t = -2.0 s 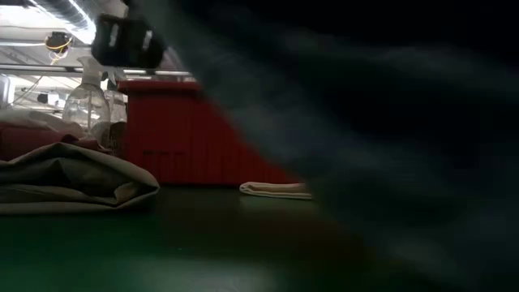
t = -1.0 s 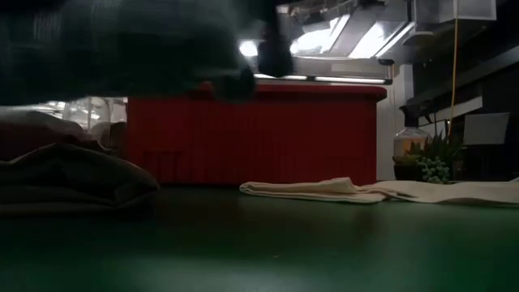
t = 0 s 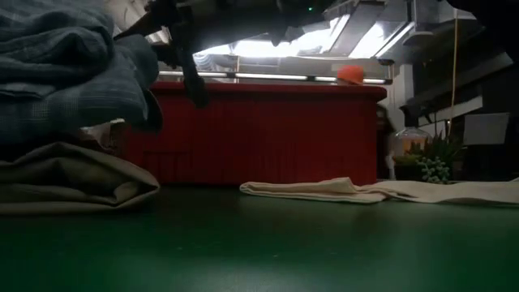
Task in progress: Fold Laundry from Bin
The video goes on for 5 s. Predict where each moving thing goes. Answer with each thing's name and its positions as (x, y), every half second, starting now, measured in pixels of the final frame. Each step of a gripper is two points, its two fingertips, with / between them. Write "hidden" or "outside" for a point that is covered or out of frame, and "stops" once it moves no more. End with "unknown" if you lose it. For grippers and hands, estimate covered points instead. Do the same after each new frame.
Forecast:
blue plaid garment: (53, 71) (55, 75) (55, 76) (61, 91) (67, 106) (69, 112) (69, 112) (69, 121) stops
right gripper: (99, 49)/(104, 60) (104, 55)/(109, 65) (104, 55)/(110, 67) (126, 66)/(135, 81) (148, 77)/(160, 96) (141, 47)/(141, 41) (113, 14)/(116, 10) (109, 103)/(117, 110) (101, 100)/(111, 108) (107, 122)/(118, 131) (109, 122)/(120, 130)

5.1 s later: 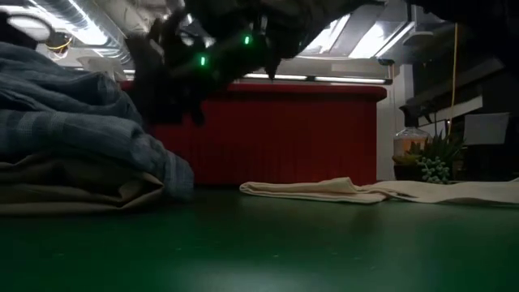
blue plaid garment: (69, 118) (69, 118) (69, 116) (69, 119) (71, 123) (72, 135) (73, 140) (75, 136) (75, 135) (75, 135) (77, 139)
right gripper: (109, 120)/(120, 128) (100, 101)/(110, 110) (117, 139)/(127, 146) (110, 102)/(122, 111) (87, 62)/(105, 76) (87, 106)/(113, 121) (69, 110)/(92, 123) (6, 18)/(16, 30) (4, 65)/(35, 78) (29, 76)/(63, 85) (63, 106)/(92, 114)

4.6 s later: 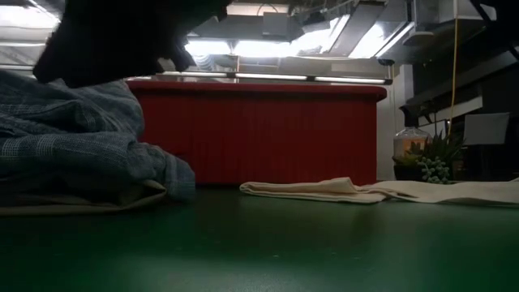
blue plaid garment: (75, 135) (78, 140) (80, 145) (81, 141) (81, 142) (83, 146) (84, 144) (84, 143) stops
right gripper: (35, 77)/(68, 85) (70, 113)/(98, 121) (105, 149)/(129, 157) (103, 89)/(113, 97) (34, 64)/(46, 74) (81, 165)/(97, 170) (80, 133)/(92, 139) (79, 88)/(89, 95) (97, 74)/(106, 82) (130, 129)/(139, 135) (135, 111)/(143, 116)

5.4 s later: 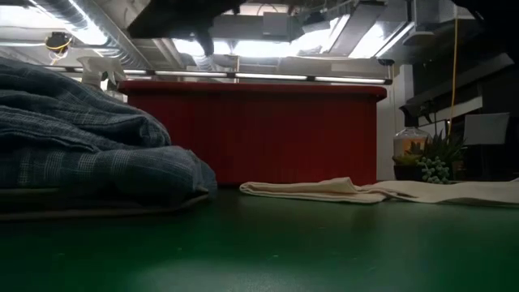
left gripper: outside (101, 55)/(114, 42) (151, 48)/(171, 23) (191, 51)/(213, 26) (204, 59)/(222, 39) (206, 61)/(224, 42) stops
right gripper: (126, 32)/(133, 37) (187, 14)/(193, 16) (249, 19)/(254, 19) (282, 61)/(285, 60) (301, 85)/(310, 89) (304, 114)/(318, 116) (302, 130)/(319, 131) (302, 130)/(319, 131) (303, 133)/(318, 134) (304, 138)/(314, 140) (306, 143)/(312, 144)

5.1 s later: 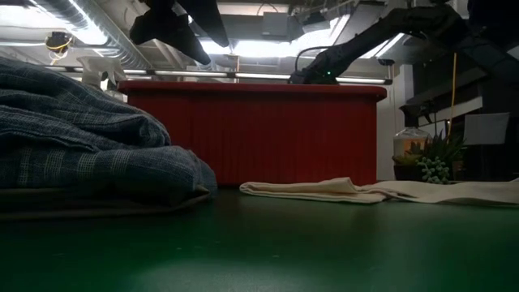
dark green garment: hidden hidden (306, 85) (326, 58) (361, 46) (386, 44) (401, 42) stops
left gripper: (208, 63)/(226, 45) (233, 70)/(249, 61) (252, 67)/(267, 58) (262, 60)/(276, 49) (266, 56)/(280, 42) outside outside outside (338, 41)/(333, 19) (334, 50)/(330, 31) (329, 48)/(327, 37)
right gripper: (307, 144)/(311, 144) (309, 102)/(314, 102) (311, 32)/(316, 32) outside outside outside outside outside outside outside outside

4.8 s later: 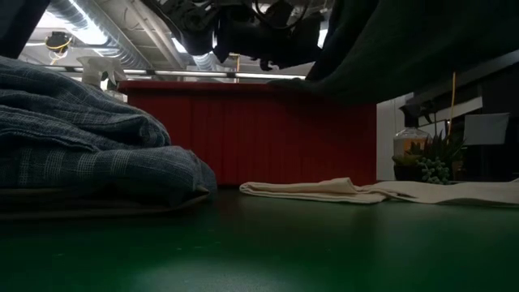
dark green garment: (401, 45) (397, 41) (377, 32) (353, 28) (327, 46) (217, 39) (83, 22) (109, 46) (131, 66) (138, 69) hidden
left gripper: (331, 55)/(328, 42) (326, 36)/(326, 29) outside outside outside outside outside outside outside outside outside

